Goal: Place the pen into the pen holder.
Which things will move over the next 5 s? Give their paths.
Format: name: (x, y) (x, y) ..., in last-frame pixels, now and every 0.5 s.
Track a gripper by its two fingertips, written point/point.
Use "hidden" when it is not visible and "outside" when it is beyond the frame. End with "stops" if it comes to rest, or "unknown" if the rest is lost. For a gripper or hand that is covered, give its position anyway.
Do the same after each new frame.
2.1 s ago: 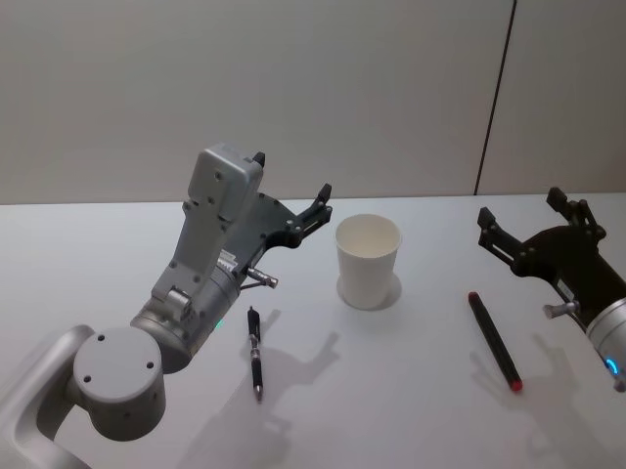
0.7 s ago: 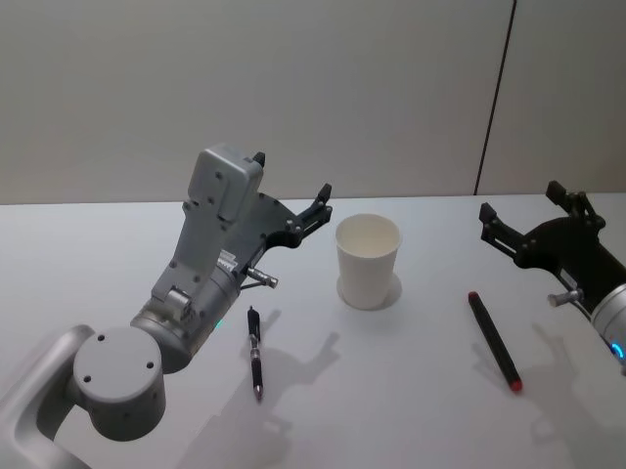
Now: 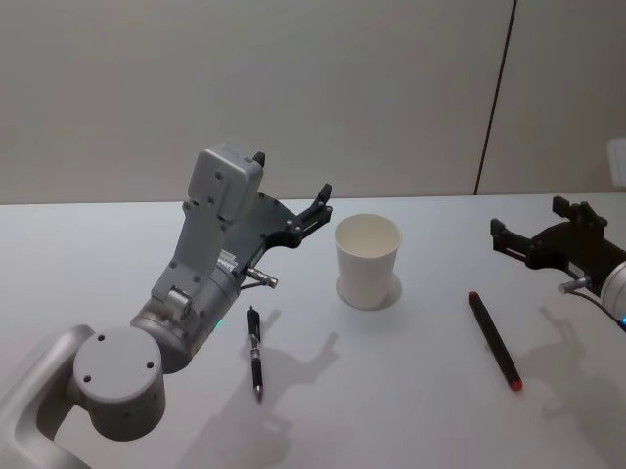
black marker with red ends: (495, 341) (495, 341) (495, 341) (495, 341) (495, 341) (495, 341) (495, 341) (495, 340) (494, 338) (494, 334) (492, 316)
robot's right gripper: (492, 229)/(551, 206) (493, 262)/(550, 241) (487, 284)/(544, 265) (481, 287)/(537, 270) (473, 292)/(528, 275) (463, 301)/(516, 286) (453, 309)/(506, 295) (453, 310)/(498, 299) (464, 308)/(484, 303) (469, 307)/(478, 305) (467, 294)/(476, 292)

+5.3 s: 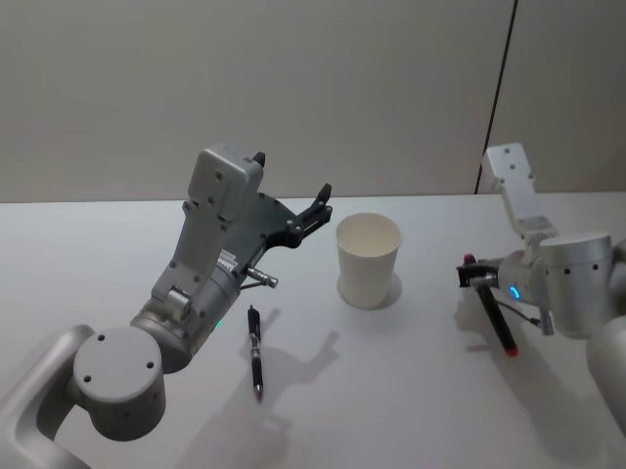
black marker with red ends: (491, 305) (492, 261) (488, 219) (469, 183) (435, 159) (408, 157) (393, 164) (380, 172) (378, 182) (375, 192) (368, 208)
robot's right gripper: (467, 269)/(476, 266) (469, 223)/(479, 220) (466, 178)/(476, 175) (455, 138)/(465, 135) (420, 114)/(429, 110) (389, 112)/(398, 107) (375, 121)/(383, 117) (367, 137)/(375, 132) (364, 150)/(372, 145) (363, 158)/(371, 153) (358, 163)/(376, 153)

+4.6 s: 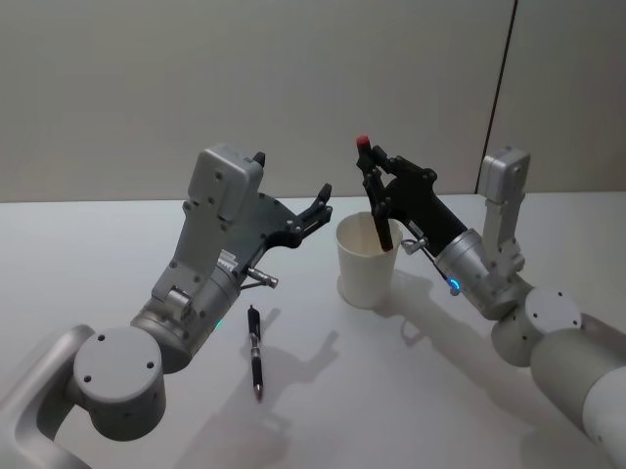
black marker with red ends: (375, 193) (367, 212) (359, 231) (354, 242) stops
robot's left gripper: (259, 165)/(322, 197) (259, 165)/(322, 197) (259, 165)/(322, 197) (259, 165)/(322, 197) (259, 165)/(322, 197) (259, 165)/(322, 197) (259, 165)/(322, 197) (259, 165)/(322, 197) (259, 165)/(322, 197) (258, 168)/(321, 199) (251, 189)/(312, 219)
robot's right gripper: (363, 159)/(371, 154) (356, 165)/(378, 152) (350, 170)/(394, 145) (367, 158)/(413, 134) (413, 141)/(459, 121) (473, 146)/(524, 127) (529, 160)/(586, 140) (560, 178)/(621, 155) (574, 195)/outside (577, 200)/outside (579, 202)/outside

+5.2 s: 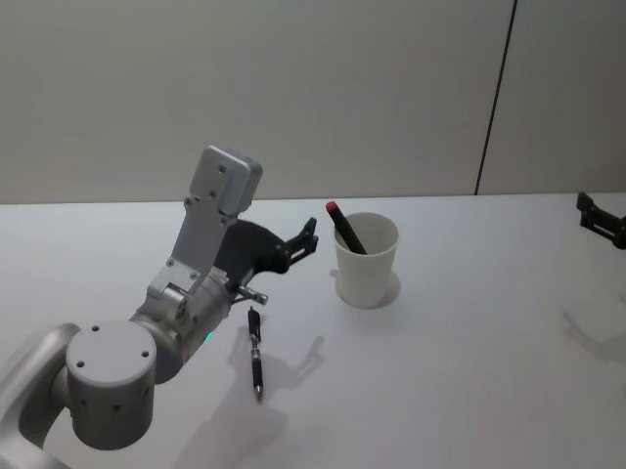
robot's left gripper: (247, 203)/(308, 231) (245, 249)/(304, 270) (249, 296)/(308, 312) (250, 335)/(307, 348) (242, 358)/(300, 372) (226, 366)/(283, 384) (216, 362)/(271, 383) (215, 354)/(270, 375) (216, 351)/(271, 371) (227, 358)/(268, 374) (242, 373)/(258, 379)

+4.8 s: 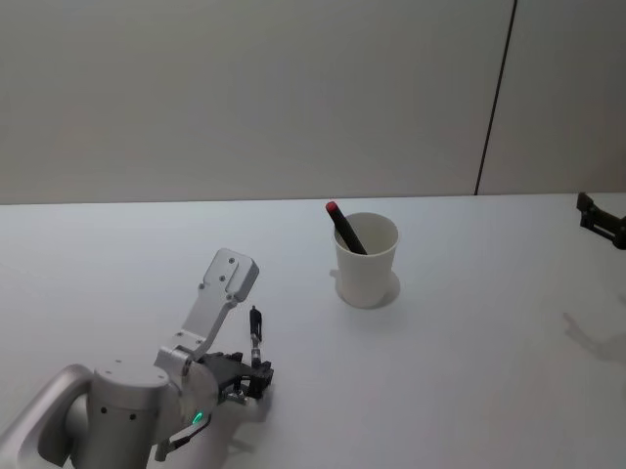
black and silver ballpoint pen: (256, 353) (256, 351) (252, 343) (238, 309) (243, 266) (272, 234) (299, 216) (327, 206) (358, 197) (388, 192) (418, 191)
robot's left gripper: (236, 368)/(262, 378) (245, 376)/(255, 380) (236, 369)/(244, 373) (220, 335)/(228, 339) (221, 297)/(229, 302) (246, 263)/(254, 270) (271, 246)/(279, 253) (297, 234)/(304, 242) (327, 221)/(334, 230) (357, 213)/(363, 222) (385, 212)/(390, 221)

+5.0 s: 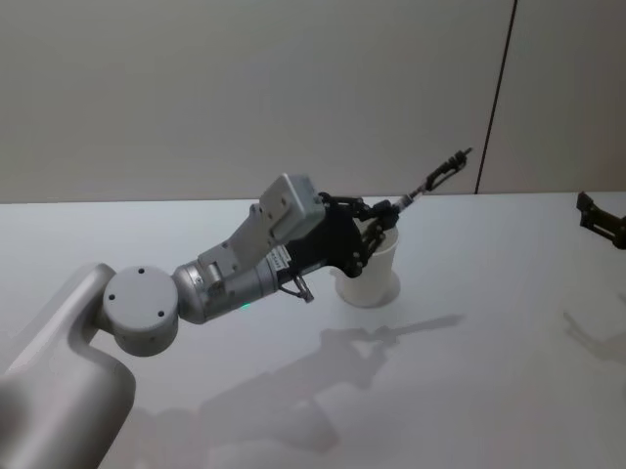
black and silver ballpoint pen: (418, 191) (445, 202) (460, 223) (465, 232) (469, 235) stops
robot's left gripper: (385, 212)/(390, 221) (411, 223)/(416, 232) (426, 244)/(431, 253) (431, 253)/(436, 263) (433, 256)/(438, 266) stops
robot's right gripper: (579, 202)/outside (579, 202)/outside (579, 202)/outside (579, 202)/outside (579, 202)/outside (583, 204)/outside (596, 216)/outside (600, 238)/outside (603, 253)/outside (594, 263)/(610, 249) (565, 274)/(575, 260)

